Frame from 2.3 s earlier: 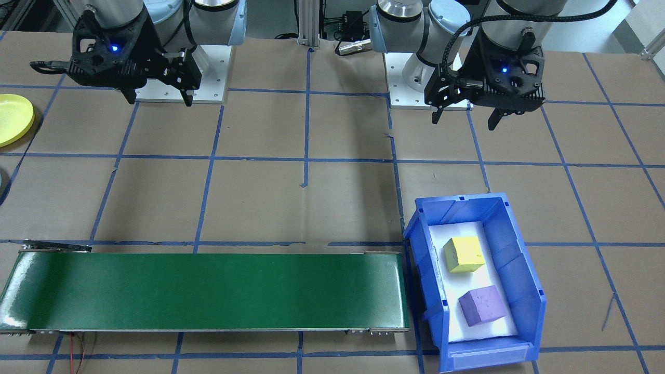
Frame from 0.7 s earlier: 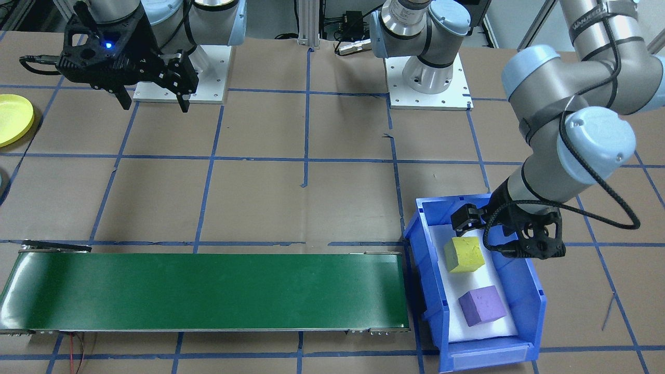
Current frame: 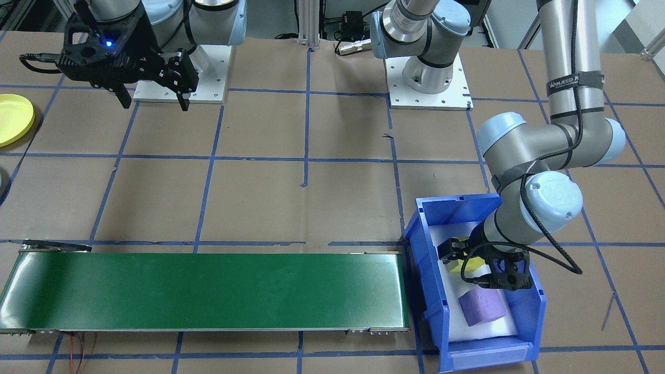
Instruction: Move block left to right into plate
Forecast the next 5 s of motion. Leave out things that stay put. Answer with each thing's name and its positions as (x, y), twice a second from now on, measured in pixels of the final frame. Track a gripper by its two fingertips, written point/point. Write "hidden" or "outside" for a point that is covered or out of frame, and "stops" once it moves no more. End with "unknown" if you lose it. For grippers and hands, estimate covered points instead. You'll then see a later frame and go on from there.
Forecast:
yellow block: (464, 253) (470, 251) (477, 248) (465, 252) (401, 276) (375, 286) (359, 288) (343, 288) (327, 288) (312, 288) (297, 288)
left gripper: (127, 108)/(186, 110) (127, 108)/(186, 110) (127, 108)/(186, 110) (127, 108)/(186, 110) (127, 108)/(186, 110) (127, 108)/(186, 110) (127, 109)/(186, 111) (127, 110)/(187, 113) (128, 112)/(187, 114) (132, 143)/(191, 144) (142, 189)/(201, 186)
right gripper: (447, 259)/(484, 269) (456, 258)/(492, 266) (466, 256)/(499, 263) (455, 262)/(488, 267) (383, 289)/(418, 292) (358, 294)/(393, 297) (384, 296)/(421, 302) (421, 296)/(463, 308) (459, 297)/(505, 314) (464, 302)/(509, 319) (457, 297)/(500, 312)

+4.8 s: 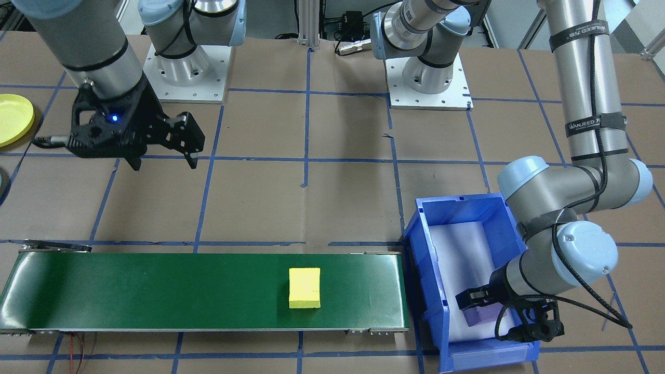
yellow block: (303, 288) (287, 288) (271, 288) (253, 288) (235, 288) (220, 288) (213, 289) hidden hidden hidden (0, 117)
purple block: (482, 305) (471, 287) (457, 270) (409, 273) (369, 276) (372, 282) (370, 285) (361, 286) (353, 287) (337, 287) (321, 287)
left gripper: (136, 169)/(194, 168) (152, 223)/(211, 216) (167, 273)/(227, 261) (174, 288)/(235, 272) (182, 301)/(241, 281) (188, 298)/(240, 278) (191, 296)/(239, 276) outside outside outside outside
right gripper: (460, 305)/(503, 321) (452, 283)/(495, 297) (441, 263)/(484, 275) (392, 269)/(432, 278) (350, 274)/(387, 280) (352, 280)/(391, 286) (363, 268)/(404, 273) (382, 240)/(427, 243) (401, 211)/(449, 212) (421, 170)/(474, 172) (439, 133)/(497, 136)

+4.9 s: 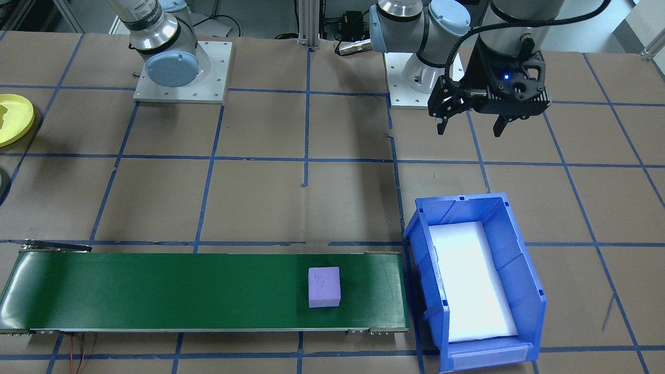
purple block: (323, 287) (303, 287) (283, 287) (267, 287) (250, 287) (235, 287) (222, 287) (202, 287) (175, 287) (144, 287) (113, 287)
left gripper: outside outside outside outside (112, 233)/(159, 232) (114, 245)/(167, 241) (116, 266)/(181, 256) (107, 283)/(180, 270) (98, 288)/(167, 274) (94, 288)/(150, 273) (89, 287)/(133, 271)
right gripper: (439, 134)/(497, 136) (439, 129)/(496, 132) (440, 123)/(496, 128) (444, 121)/(500, 125) stops

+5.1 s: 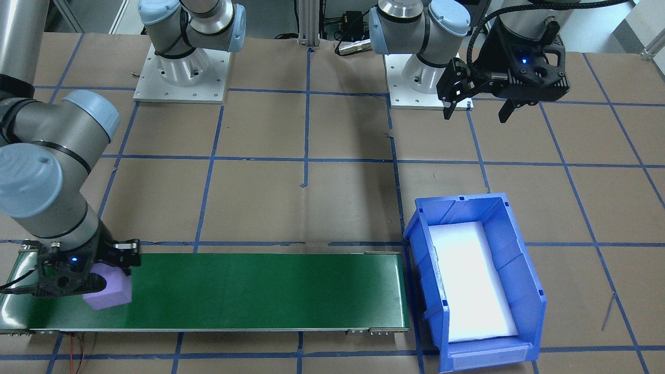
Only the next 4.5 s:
left gripper: (88, 287)/(130, 271) outside outside outside outside outside outside (54, 111)/(111, 122) (90, 114)/(142, 122) (125, 116)/(172, 122)

